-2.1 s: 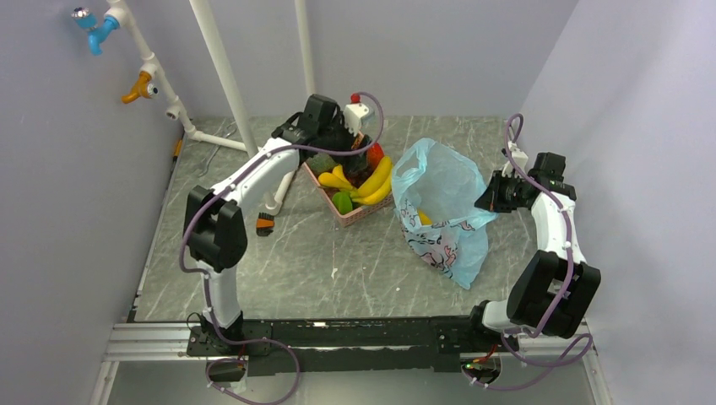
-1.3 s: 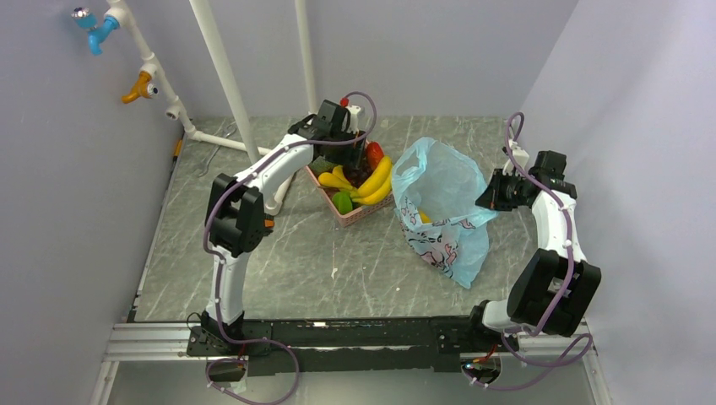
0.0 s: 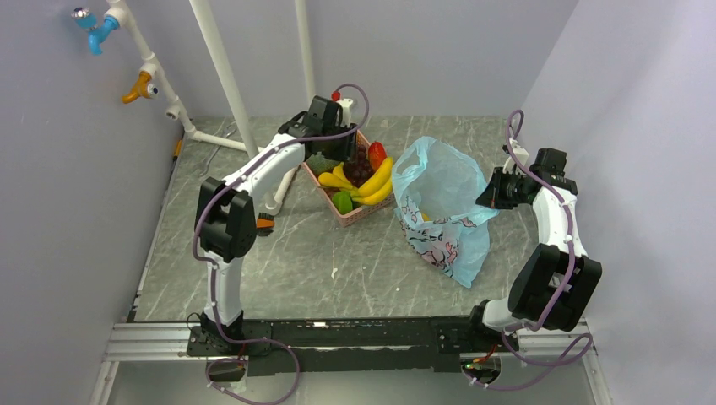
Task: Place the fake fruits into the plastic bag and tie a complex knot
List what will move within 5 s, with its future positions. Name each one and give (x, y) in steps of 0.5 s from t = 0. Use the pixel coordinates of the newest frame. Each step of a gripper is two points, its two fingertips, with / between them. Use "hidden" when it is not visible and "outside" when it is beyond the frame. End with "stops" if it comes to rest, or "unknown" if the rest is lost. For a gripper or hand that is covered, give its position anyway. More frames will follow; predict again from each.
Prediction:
dark red grape bunch: (358, 166) (358, 166) (357, 161) (354, 149) (406, 136) (437, 188) (420, 219) hidden hidden hidden hidden
yellow banana bunch: (375, 182) (375, 182) (375, 182) (375, 182) (375, 182) (375, 182) (375, 182) (375, 182) (375, 182) (377, 178) (394, 138)
robot's left gripper: (346, 158)/(357, 160) (351, 163)/(359, 164) (353, 158)/(353, 158) (351, 132)/(351, 132) (405, 119)/(405, 119) (441, 179)/(441, 179) (426, 171)/(428, 202) (352, 140)/(358, 169) (368, 182)/(371, 199) (369, 182)/(371, 188) (360, 157)/(361, 159)

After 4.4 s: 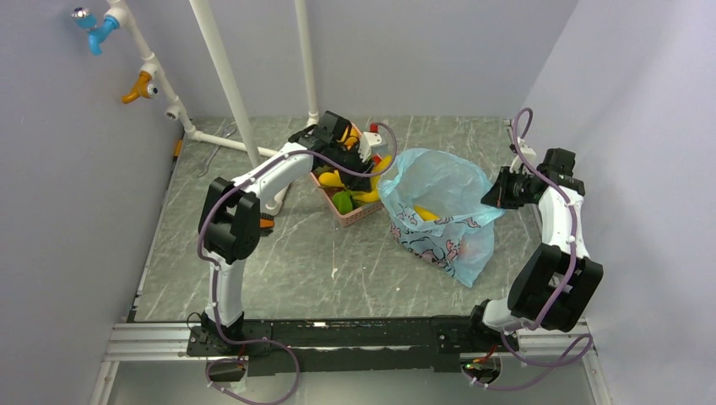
yellow banana bunch: (375, 182) (392, 142) (409, 103) (450, 184) (428, 208) (433, 206) (433, 206) (433, 206) (433, 205) (430, 205) (426, 207)
green starfruit: (342, 202) (342, 202) (342, 202) (342, 202) (342, 202) (342, 202) (342, 202) (345, 201) (370, 169) (417, 159) hidden
robot's left gripper: (368, 181)/(372, 190) (362, 164)/(364, 166) (388, 117)/(389, 123) (428, 187)/(426, 195) (413, 157)/(412, 188) (331, 173)/(347, 189) (335, 185)/(350, 197) (339, 198)/(347, 205) (355, 146)/(362, 154) (422, 149)/(425, 159) (393, 164)/(406, 186)

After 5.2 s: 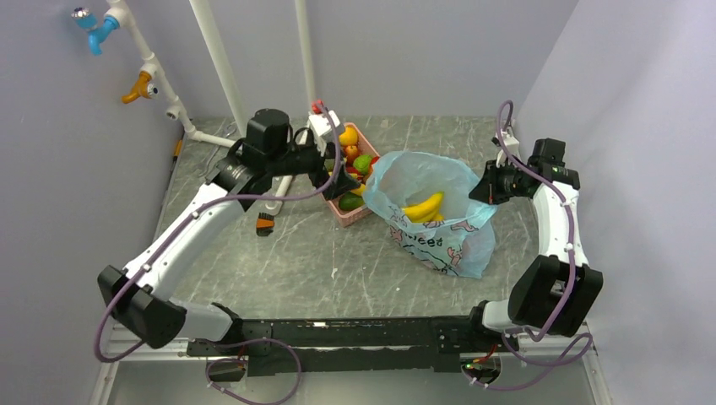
light blue printed plastic bag: (434, 211) (431, 216) (420, 223) (377, 237) (366, 237) (364, 233) (362, 229) (355, 231) stops
robot's left gripper: (345, 156)/(361, 183) (375, 190)/(382, 205) (363, 197)/(363, 197) (320, 219)/(320, 219) (314, 202)/(314, 202) (306, 190)/(306, 190) (288, 180)/(298, 202) (374, 136)/(377, 165) (406, 163)/(406, 183) (412, 178)/(412, 178) (409, 176)/(409, 176)
robot's right gripper: (469, 195)/(470, 195) (465, 199)/(465, 199) (444, 205)/(444, 205) (391, 198)/(397, 186) (418, 203)/(439, 182) (422, 189)/(423, 188) (424, 182)/(424, 182) (413, 183)/(413, 183) (406, 186)/(406, 185) (404, 187)/(404, 186) (385, 196)/(401, 165)

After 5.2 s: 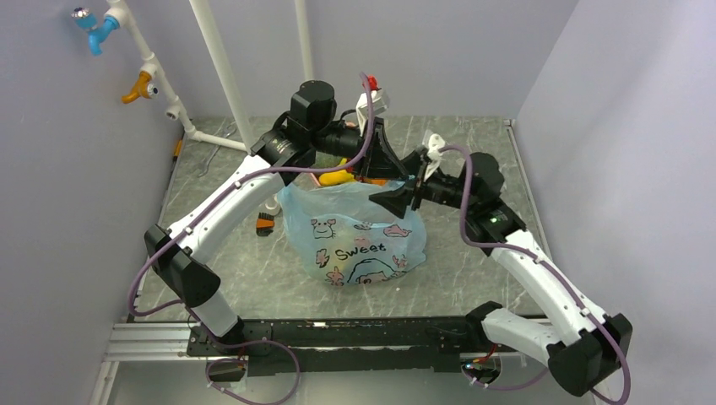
light blue printed plastic bag: (355, 233) (357, 234) (360, 237) (367, 249) (368, 255) stops
robot's left gripper: (409, 177)/(409, 177) (379, 154)/(381, 179) (357, 199)/(361, 233) (356, 254)/(356, 254) (353, 261)/(353, 263) (356, 188)/(362, 222) (379, 195)/(382, 203) (372, 191)/(372, 191) (362, 186)/(362, 186) (340, 150)/(346, 181) (382, 208)/(364, 243)
robot's right gripper: (370, 195)/(379, 171) (372, 201)/(373, 200) (373, 204)/(374, 203) (376, 208)/(377, 207) (379, 223)/(379, 222) (372, 220)/(373, 219) (364, 222)/(364, 220) (363, 208)/(368, 200) (363, 222)/(365, 220) (369, 235)/(370, 234) (366, 234)/(367, 234)

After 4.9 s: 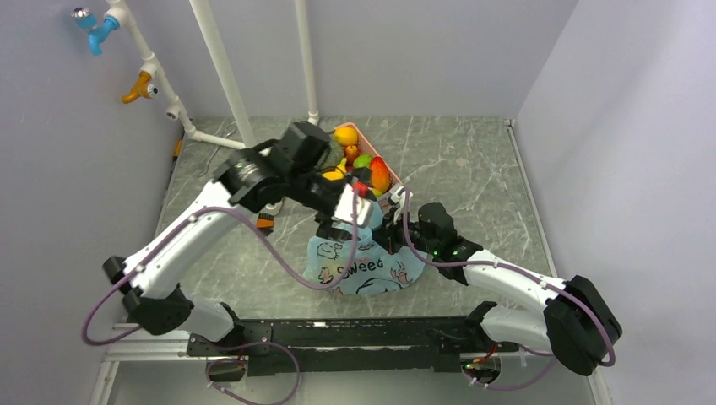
light blue printed plastic bag: (365, 255) (365, 255) (365, 254) (367, 246) (370, 239) (371, 240) (371, 245) (370, 248) (370, 249) (371, 244) (373, 239)
robot's left gripper: (375, 201)/(361, 238) (377, 235)/(347, 264) (368, 250)/(351, 263) (330, 185)/(330, 185) (333, 178)/(333, 178) (342, 181)/(342, 181) (334, 181)/(343, 196) (335, 194)/(329, 231) (340, 229)/(338, 232) (333, 211)/(333, 211) (337, 192)/(337, 192)
robot's right gripper: (367, 234)/(367, 233) (365, 235)/(365, 235) (365, 236)/(365, 236) (394, 217)/(394, 217) (385, 230)/(401, 216) (362, 217)/(376, 190) (336, 226)/(336, 225) (335, 242)/(335, 241) (332, 242)/(332, 240) (326, 246)/(338, 216) (307, 233)/(323, 212)

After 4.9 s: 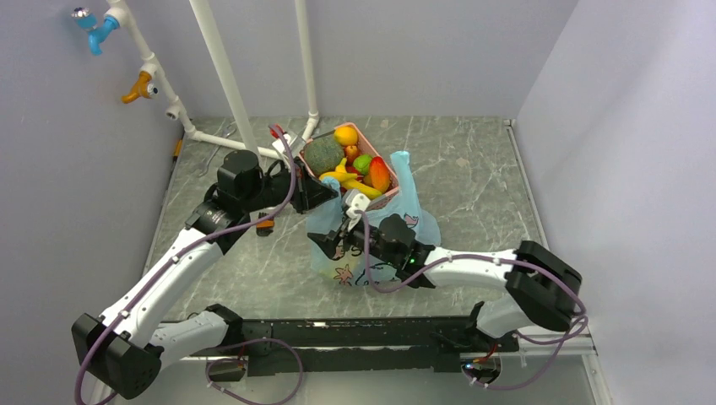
robot's left gripper: (337, 192)/(337, 192) (325, 212)/(325, 212) (304, 216)/(314, 247) (332, 224)/(333, 232) (335, 231)/(335, 231) (333, 229)/(333, 229) (338, 230)/(338, 230) (339, 229)/(339, 229) (342, 226)/(342, 226) (350, 224)/(350, 224) (358, 216)/(353, 234)
robot's right gripper: (307, 234)/(324, 210) (328, 243)/(328, 242) (329, 251)/(329, 250) (328, 248)/(328, 247) (334, 253)/(344, 227) (381, 213)/(398, 183) (383, 233)/(390, 207) (385, 229)/(389, 204) (384, 222)/(386, 201) (370, 222)/(371, 221) (369, 226)/(369, 225)

